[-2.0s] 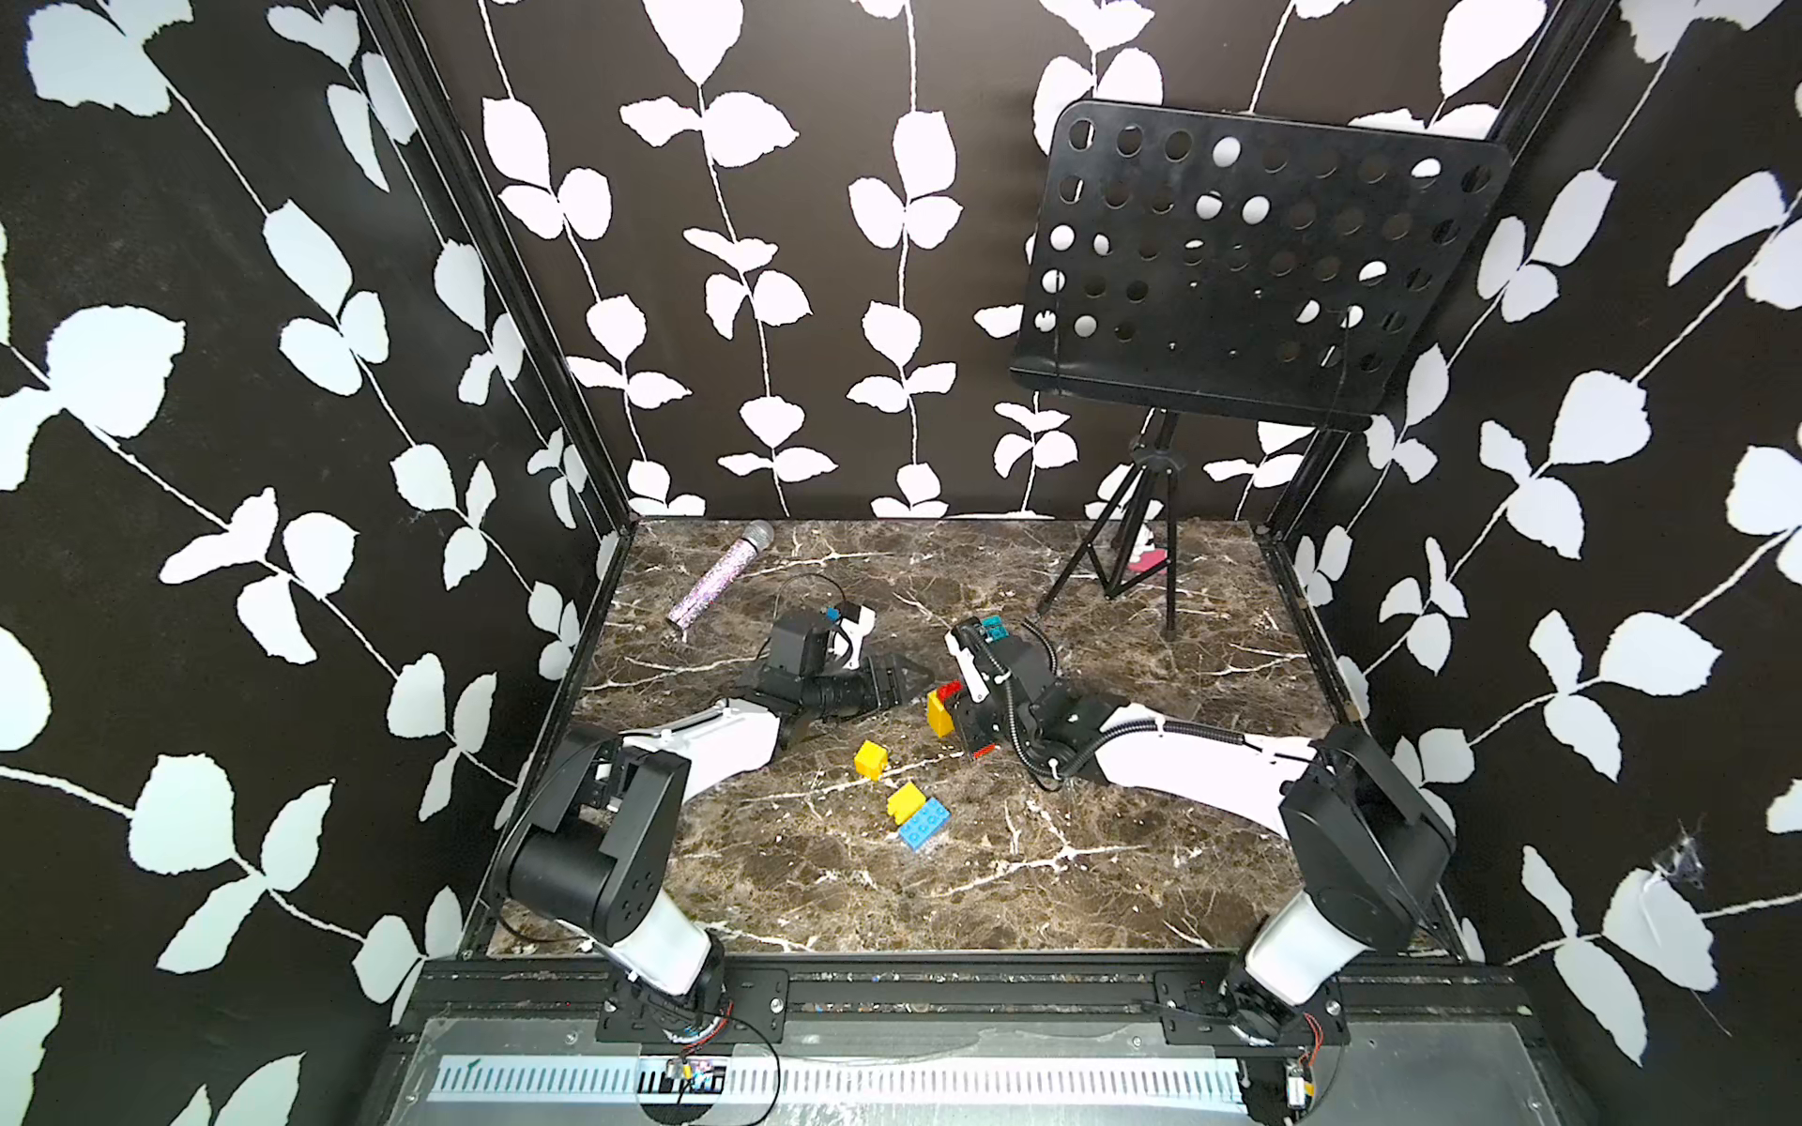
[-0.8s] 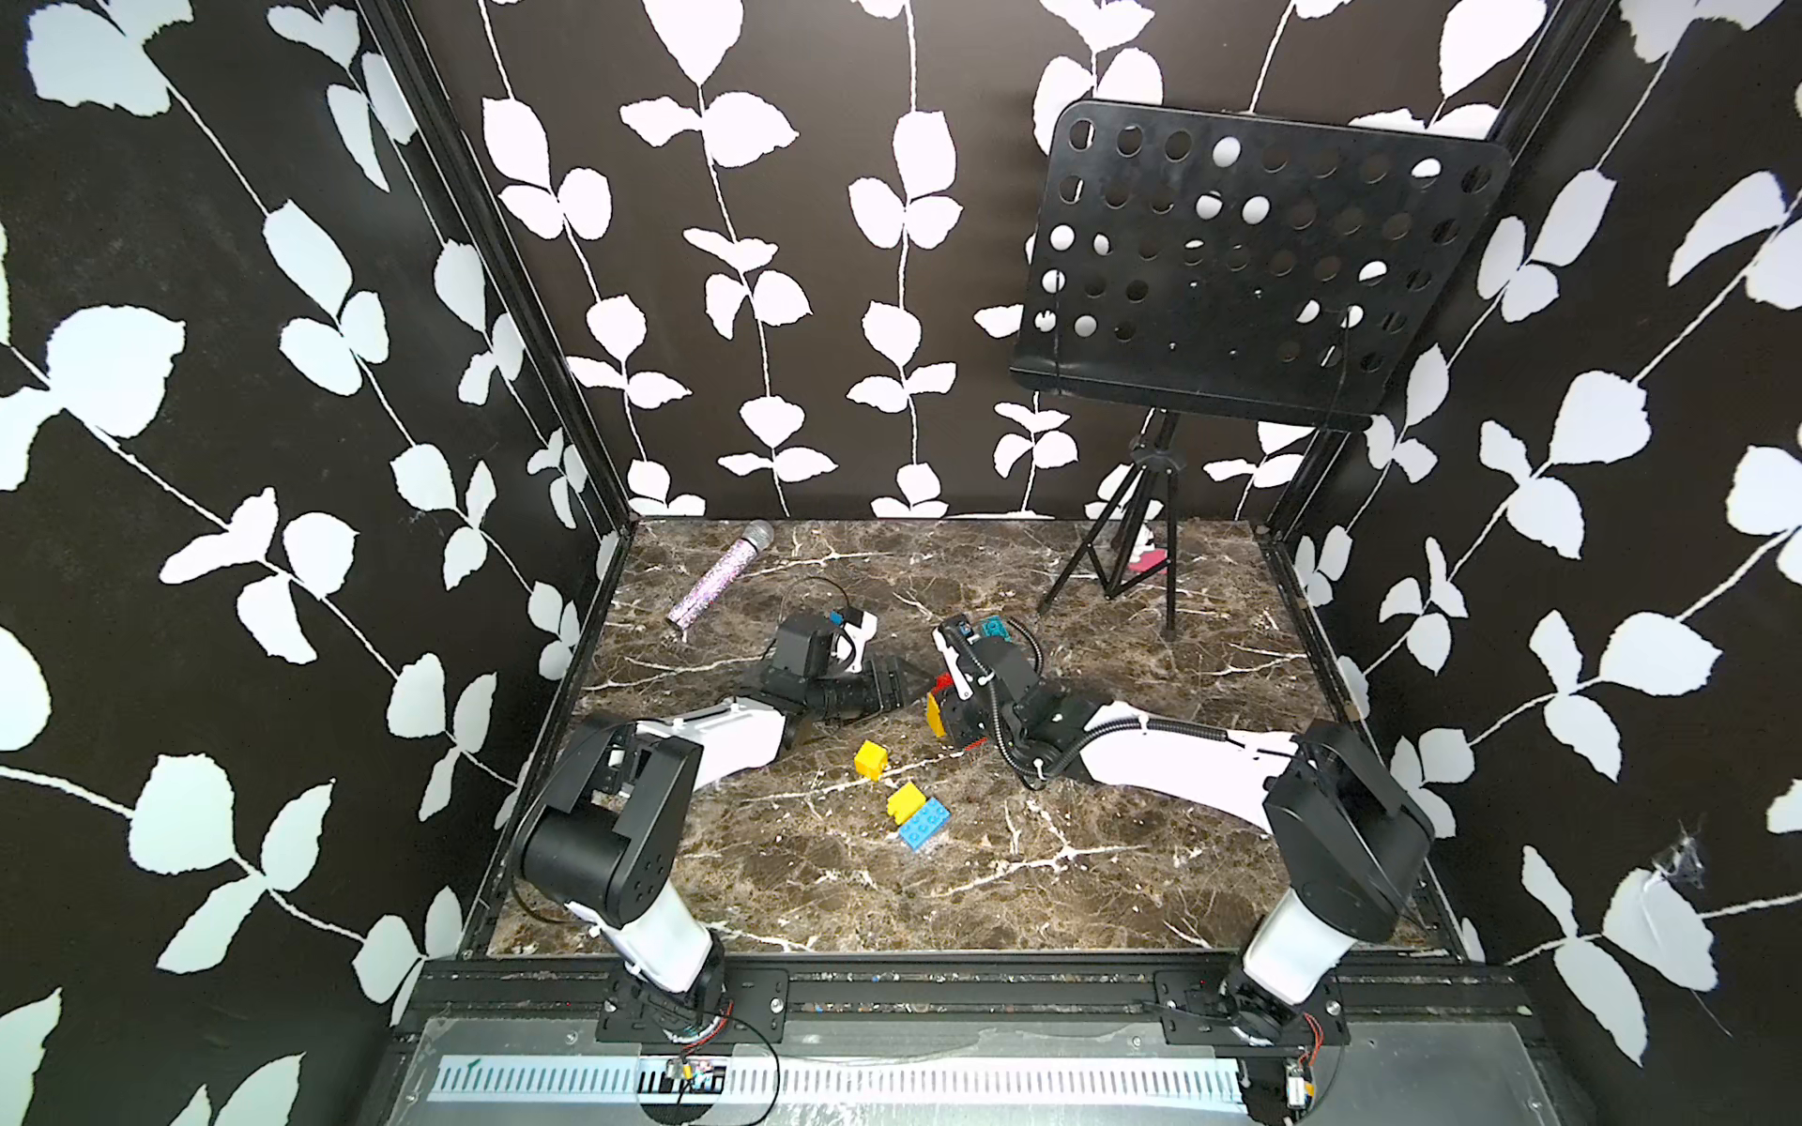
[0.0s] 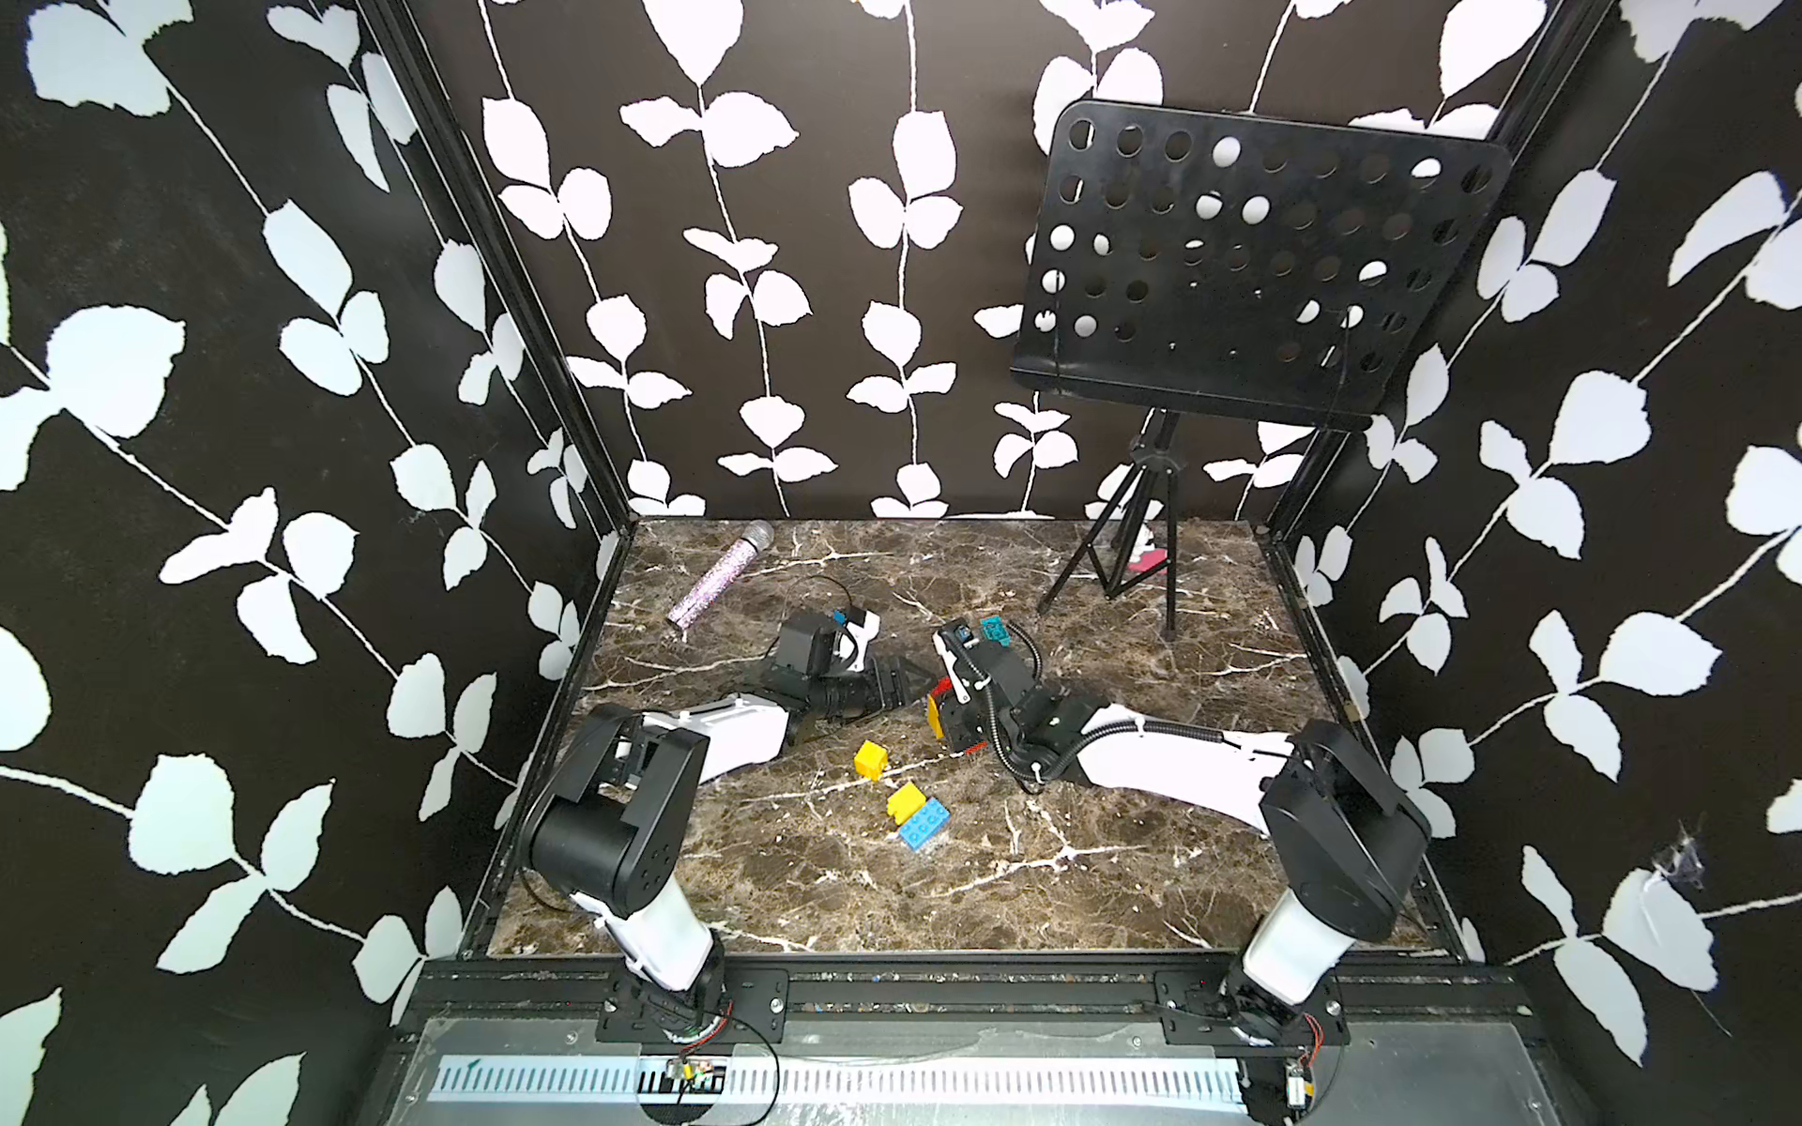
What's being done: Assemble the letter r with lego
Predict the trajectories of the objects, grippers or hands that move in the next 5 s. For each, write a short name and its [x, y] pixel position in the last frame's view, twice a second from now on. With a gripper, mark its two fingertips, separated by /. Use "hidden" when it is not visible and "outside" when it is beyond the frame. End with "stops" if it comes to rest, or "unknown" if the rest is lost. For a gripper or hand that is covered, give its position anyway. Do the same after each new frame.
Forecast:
red and orange lego piece: [957, 712] [957, 715] [955, 718] [955, 718] [975, 701] [986, 702] [983, 723] [980, 745] [969, 735] [990, 725] [985, 708]
robot's left gripper: [905, 696]/[936, 682] [907, 696]/[936, 684] [909, 697]/[936, 685] [910, 697]/[937, 684] [879, 674]/[912, 659] [863, 690]/[894, 678] [868, 698]/[898, 685] [870, 703]/[900, 689] [870, 703]/[901, 690] [873, 699]/[903, 685] [888, 659]/[916, 647]
robot's right gripper: [933, 701]/[951, 694] [935, 703]/[953, 696] [930, 705]/[948, 698] [931, 702]/[949, 696] [941, 692]/[959, 685] [985, 736]/[1003, 729] [974, 767]/[990, 762] [964, 739]/[979, 735] [949, 722]/[965, 717] [964, 712]/[979, 707] [970, 695]/[981, 681]

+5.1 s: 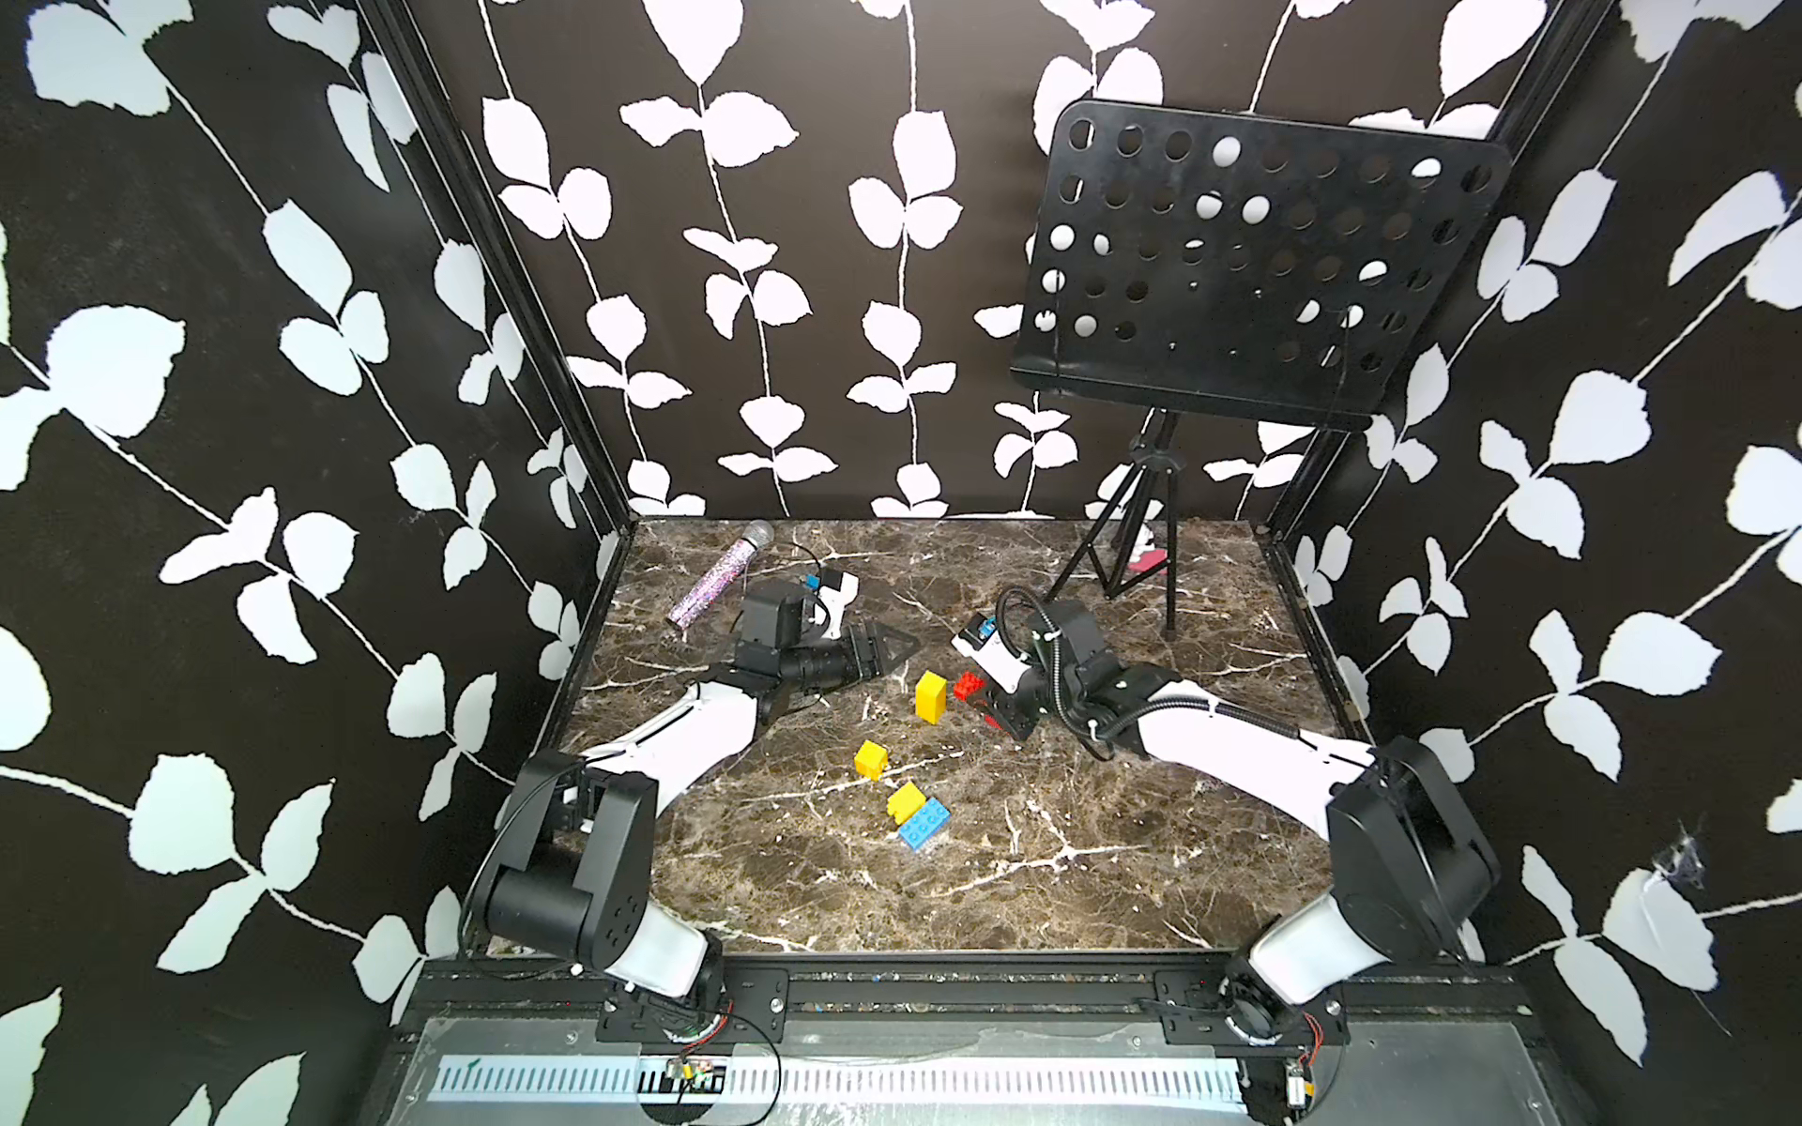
robot's right gripper: [965, 700]/[976, 685] [948, 684]/[957, 668] [933, 684]/[942, 669] stops

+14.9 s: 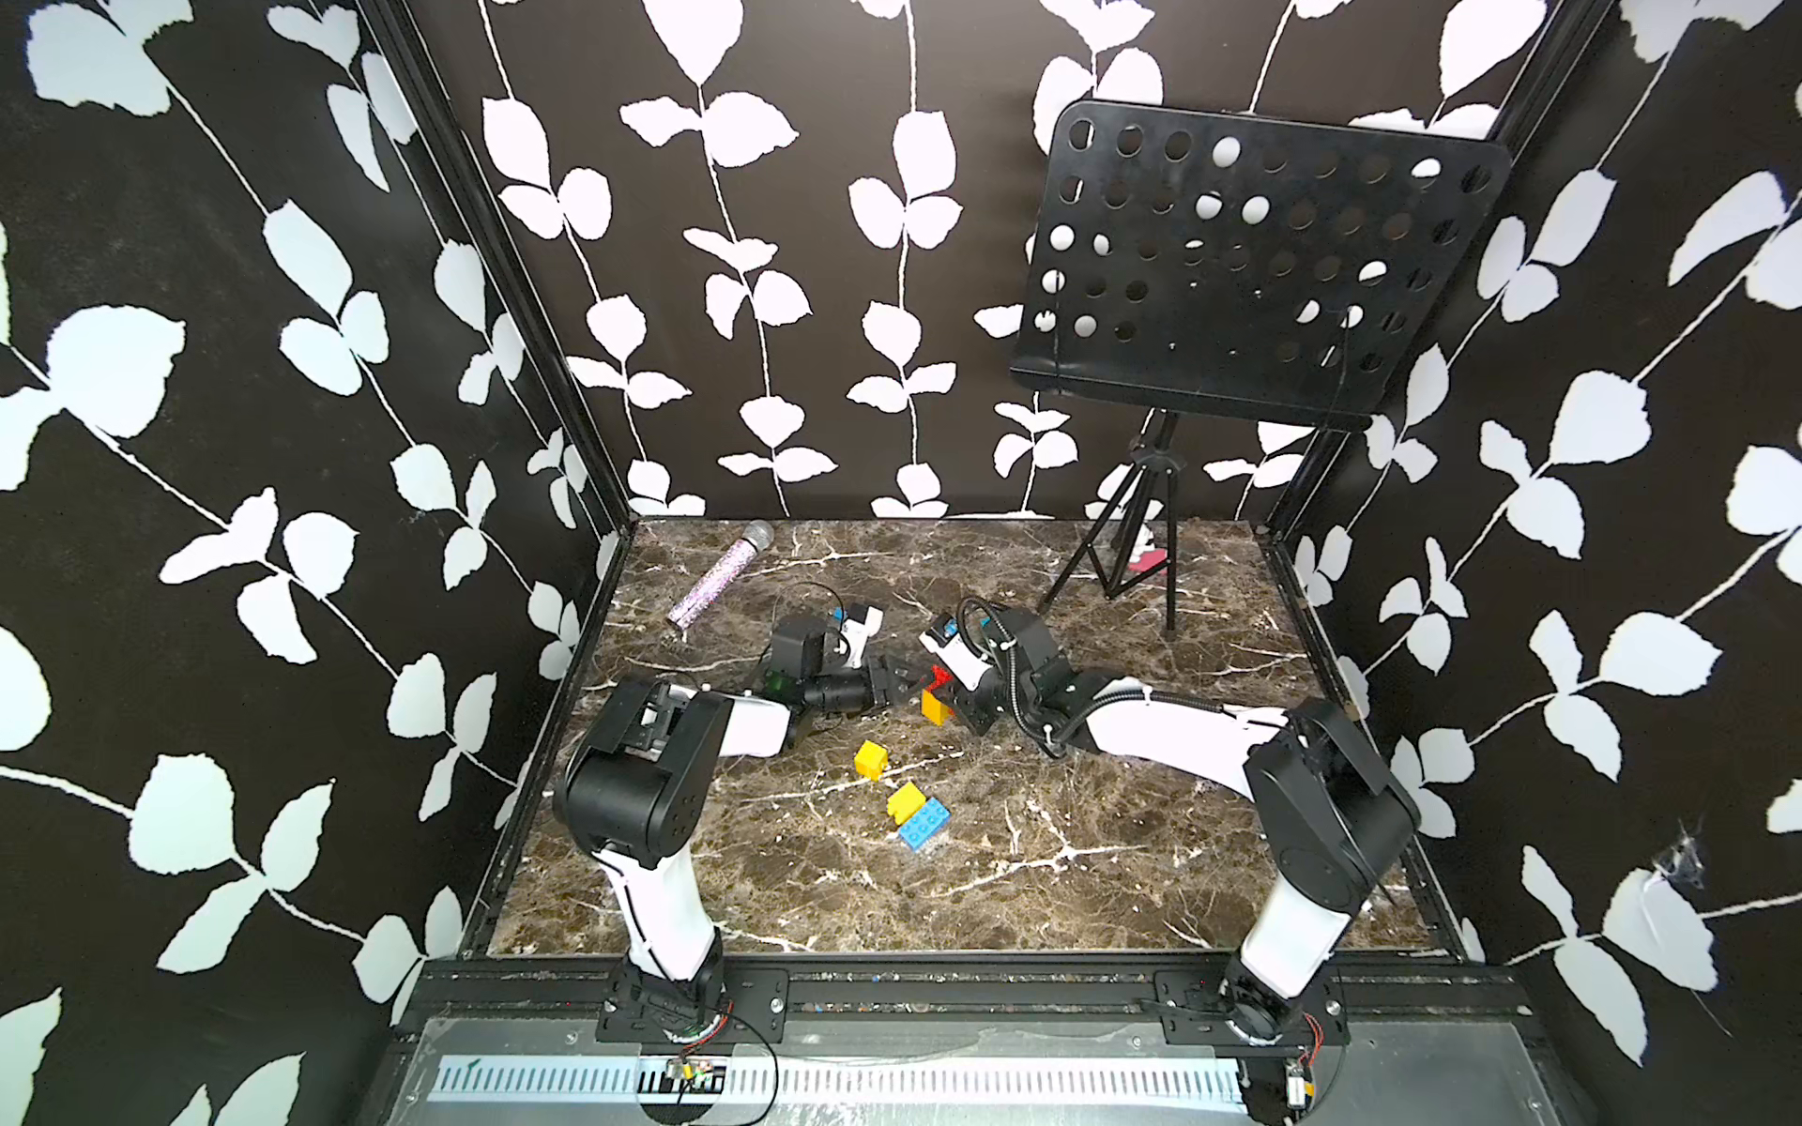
long yellow lego brick: [935, 701] [937, 703] [938, 704] [938, 704] [938, 668] [937, 644] [935, 649] [930, 654] [926, 653] [924, 647] [879, 643]
red and orange lego piece: [957, 690] [960, 690] [960, 690] [960, 690] [963, 661] [967, 641] [971, 646] [968, 651] [966, 650] [966, 645] [908, 631]
robot's left gripper: [915, 688]/[929, 681] [922, 689]/[935, 683] [927, 694]/[938, 689] [916, 697]/[937, 687] [826, 611]/[872, 601] [830, 649]/[888, 691] [880, 630]/[922, 670] [915, 642]/[948, 682] [918, 645]/[938, 665] [919, 644]/[937, 661] [878, 640]/[898, 647]
robot's right gripper: [933, 693]/[945, 680] [936, 692]/[948, 679] [940, 695]/[952, 682] [938, 693]/[950, 680] [943, 667]/[955, 655] [952, 607]/[964, 597] [955, 639]/[965, 628] [949, 645]/[959, 634] [948, 643]/[958, 633] [945, 641]/[961, 624] [1010, 596]/[1036, 583]

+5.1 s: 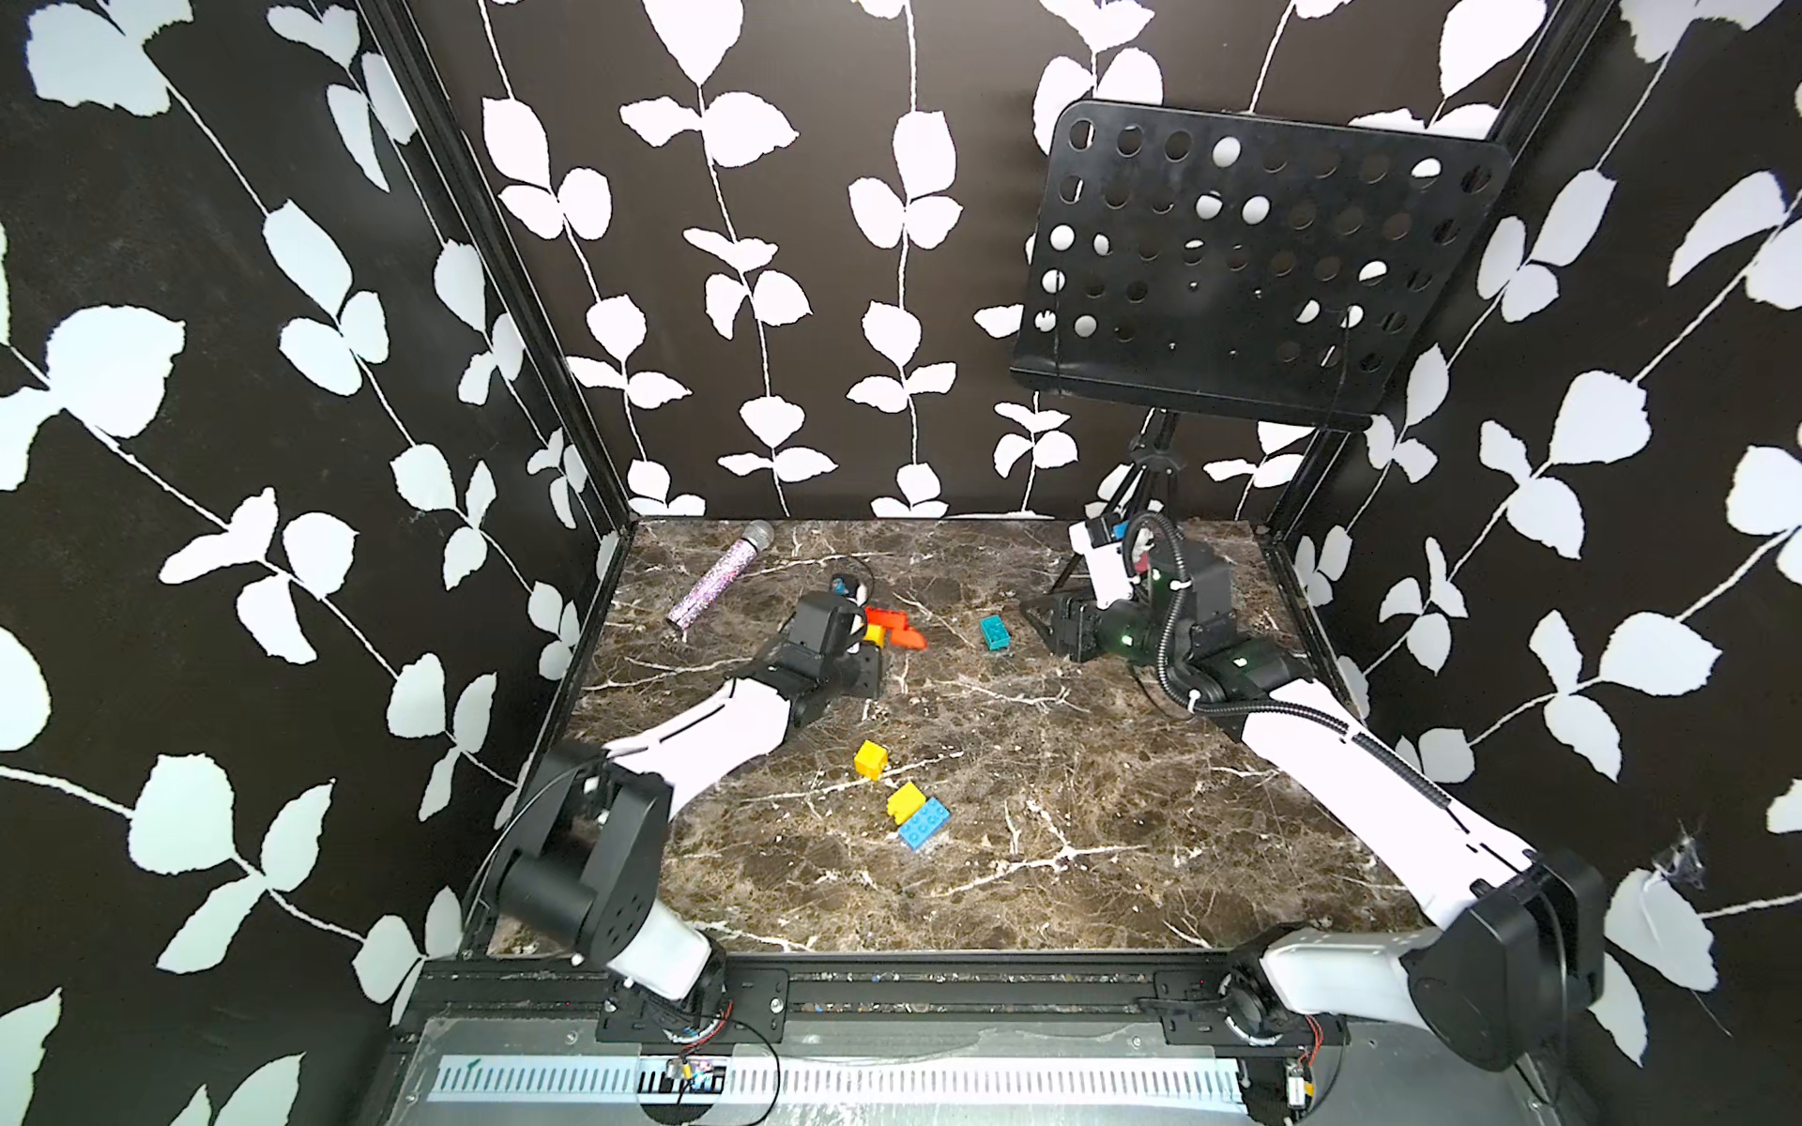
robot's left gripper: [856, 653]/[876, 655] [855, 672]/[874, 669] [847, 668]/[893, 664] [800, 633]/[864, 624] [772, 678]/[830, 671] [768, 694]/[825, 689] [772, 693]/[831, 689] [821, 631]/[877, 649] [805, 654]/[861, 666] [800, 671]/[855, 680] [801, 674]/[856, 683]
robot's right gripper: [1017, 609]/[1043, 600] [1021, 623]/[1050, 614] [1023, 628]/[1052, 618] [950, 736]/[972, 718] [905, 815]/[928, 788] [891, 816]/[913, 788] [893, 805]/[906, 789] [957, 710]/[975, 700] [898, 783]/[932, 769] [889, 778]/[927, 774] [887, 789]/[911, 786]

